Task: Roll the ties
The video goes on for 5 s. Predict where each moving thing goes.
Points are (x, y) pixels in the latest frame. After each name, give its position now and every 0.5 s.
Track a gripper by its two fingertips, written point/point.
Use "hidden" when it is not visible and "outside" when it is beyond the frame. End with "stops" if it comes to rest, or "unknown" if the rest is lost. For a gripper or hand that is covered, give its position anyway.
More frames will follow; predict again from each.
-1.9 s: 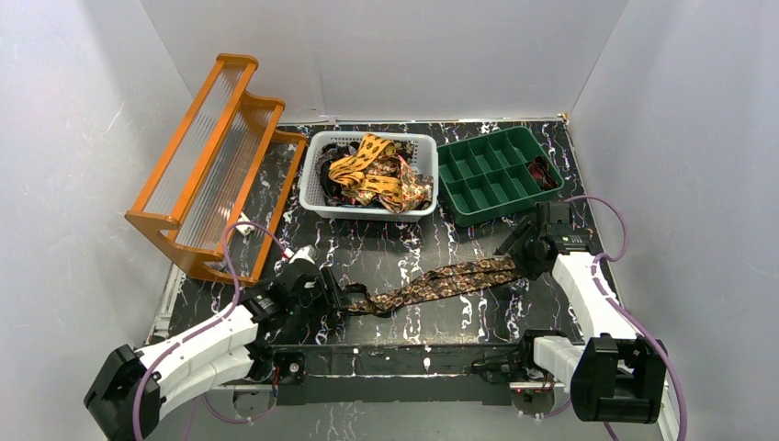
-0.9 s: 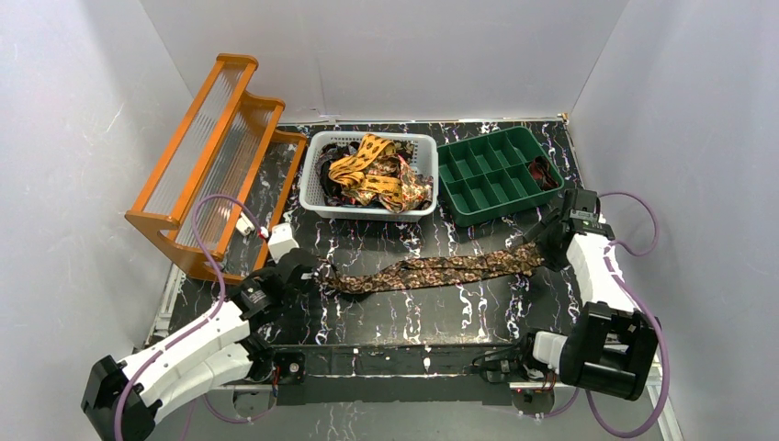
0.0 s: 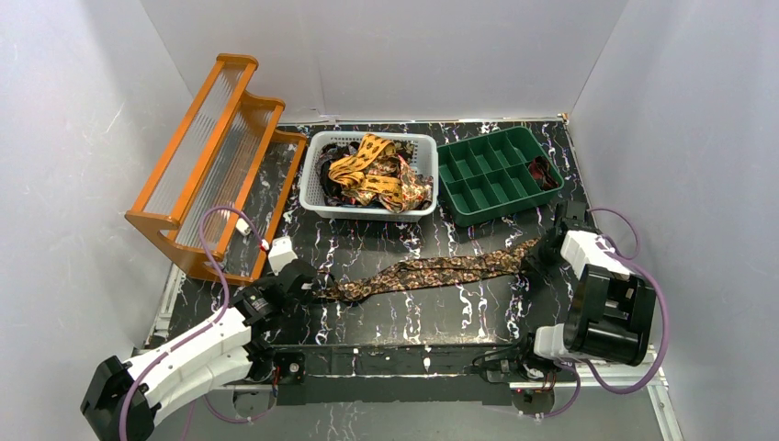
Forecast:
robot's left gripper: (309, 287)/(309, 287) (310, 287)/(310, 287) (309, 293)/(310, 293) (302, 301)/(309, 295) (299, 298)/(315, 283) (297, 277)/(323, 264) (284, 278)/(311, 264) (283, 280)/(310, 265) stops
robot's right gripper: (522, 269)/(526, 273) (539, 243)/(539, 243) (544, 249)/(544, 249) (539, 242)/(548, 251) (503, 220)/(515, 233) (372, 273)/(379, 267) (344, 293)/(353, 282) (343, 284)/(345, 281) (342, 284)/(342, 284) (341, 295)/(342, 294) (340, 307)/(350, 286)

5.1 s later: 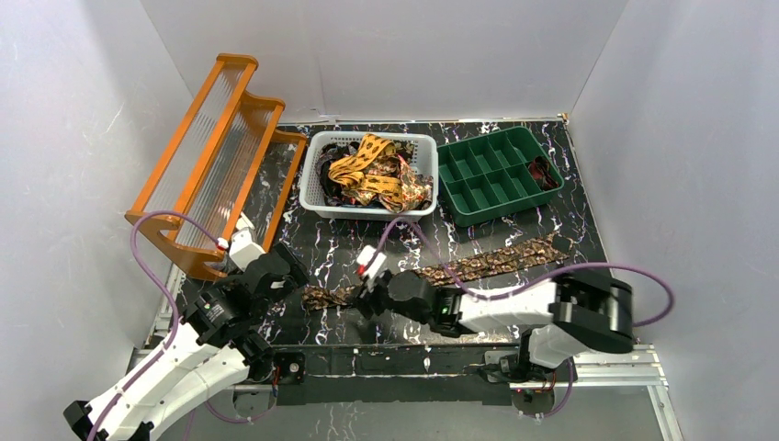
brown floral patterned tie: (448, 272) (448, 272) (448, 272) (449, 271) (452, 269) (462, 267) (472, 266) stops
robot's left gripper: (279, 283)/(305, 266) (294, 293)/(322, 276) (296, 308)/(324, 290) (298, 310)/(323, 294) (300, 299)/(328, 282) (300, 298)/(330, 283) (314, 294)/(340, 281) (311, 293)/(334, 278) (317, 296)/(340, 282) (332, 293)/(342, 285) (339, 286)/(339, 286)
robot's right gripper: (347, 296)/(362, 277) (373, 308)/(377, 306) (359, 299)/(362, 299) (363, 295)/(369, 294) (380, 281)/(385, 280) (409, 274)/(413, 274) (404, 273)/(411, 272) (351, 266)/(356, 265) (350, 283)/(354, 282) stops

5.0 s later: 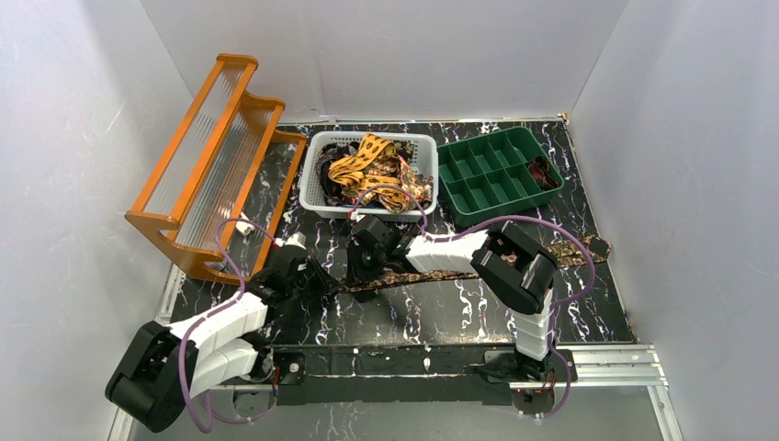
robot's left gripper: (339, 285)/(339, 285) (333, 286)/(338, 283) (320, 290)/(336, 280) (309, 295)/(335, 279) (325, 290)/(339, 282) (328, 289)/(339, 282) (333, 286)/(341, 282) (333, 290)/(334, 288) (325, 284)/(325, 284) (320, 281)/(320, 281) (325, 271)/(325, 271)
robot's right gripper: (346, 284)/(352, 283) (344, 280)/(350, 279) (342, 283)/(345, 283) (340, 263)/(368, 258) (364, 279)/(376, 279) (365, 280)/(369, 280) (366, 279)/(369, 279) (365, 279)/(368, 279) (363, 278)/(371, 278) (363, 277)/(367, 277) (369, 259)/(375, 259)

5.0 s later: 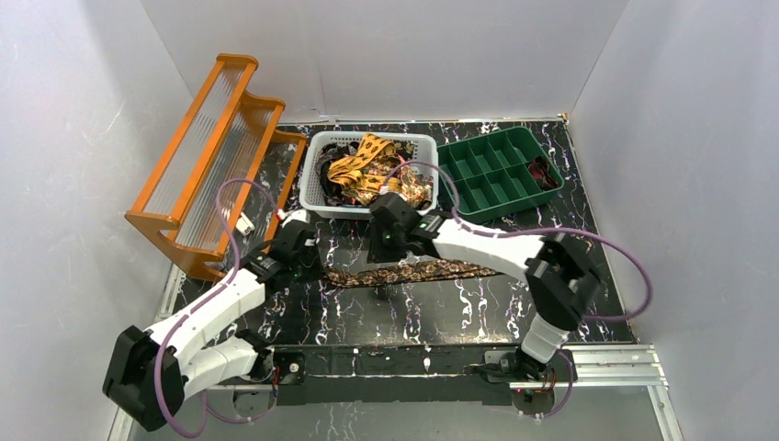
brown floral patterned tie: (465, 267) (470, 266) (476, 266) (481, 264) (469, 267) (463, 268) stops
robot's left gripper: (324, 271)/(324, 271) (339, 266)/(339, 266) (366, 269)/(366, 269) (372, 274)/(380, 273) (356, 259)/(376, 255) (320, 276)/(340, 267) (329, 283)/(347, 275) (333, 282)/(351, 274) (337, 282)/(355, 274) (345, 280)/(360, 273) (346, 280)/(359, 275)
robot's right gripper: (368, 260)/(375, 260) (401, 258)/(409, 259) (403, 262)/(412, 264) (403, 266)/(414, 269) (386, 266)/(404, 271) (366, 266)/(381, 271) (367, 269)/(379, 273) stops

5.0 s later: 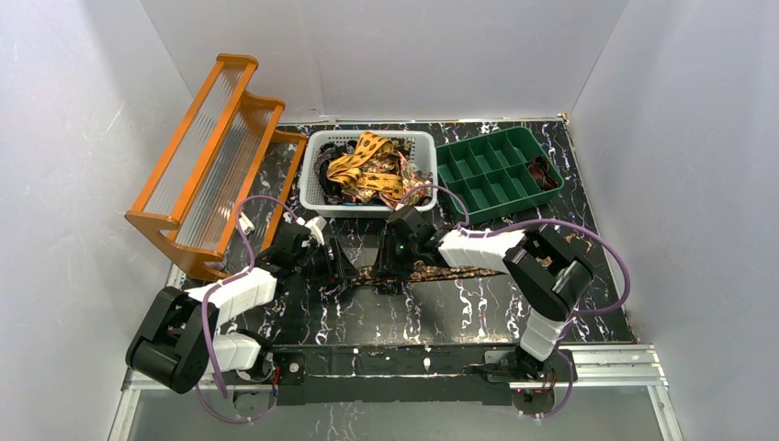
brown floral patterned tie: (463, 268) (463, 268) (463, 268) (463, 268) (463, 268) (463, 268) (456, 268) (450, 268) stops
robot's left gripper: (346, 280)/(359, 275) (346, 280)/(359, 275) (347, 279)/(360, 273) (350, 280)/(359, 275) (354, 281)/(359, 276) (354, 280)/(354, 280) (338, 284)/(338, 284) (335, 286)/(335, 286) (333, 281)/(333, 281) stops
robot's right gripper: (372, 273)/(383, 276) (371, 272)/(383, 274) (378, 272)/(381, 273) (380, 276)/(382, 276) (378, 276)/(381, 277) (376, 276)/(380, 277) (368, 265)/(373, 266) (343, 276)/(345, 276) (350, 277)/(353, 277) (348, 269)/(351, 269) (348, 278)/(351, 277)

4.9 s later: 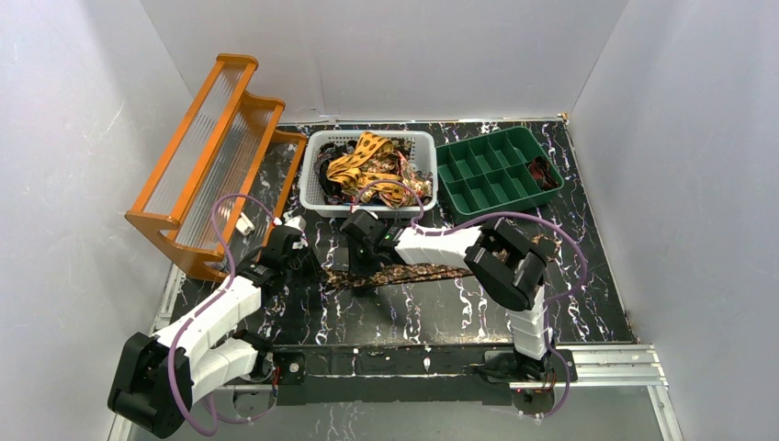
robot's left gripper: (328, 277)/(328, 277) (331, 269)/(331, 269) (336, 268)/(336, 268) (339, 269)/(339, 269) (347, 269)/(347, 269) (363, 276)/(370, 278) (362, 261)/(389, 264) (312, 282)/(340, 273) (305, 282)/(333, 270) (307, 283)/(335, 271) (308, 288)/(336, 277)
robot's right gripper: (349, 277)/(352, 277) (345, 279)/(348, 279) (343, 279)/(346, 279) (366, 262)/(374, 262) (397, 260)/(409, 263) (407, 258)/(423, 263) (399, 255)/(423, 258) (357, 278)/(371, 249) (346, 287)/(351, 255) (351, 293)/(352, 272) (351, 298)/(352, 270)

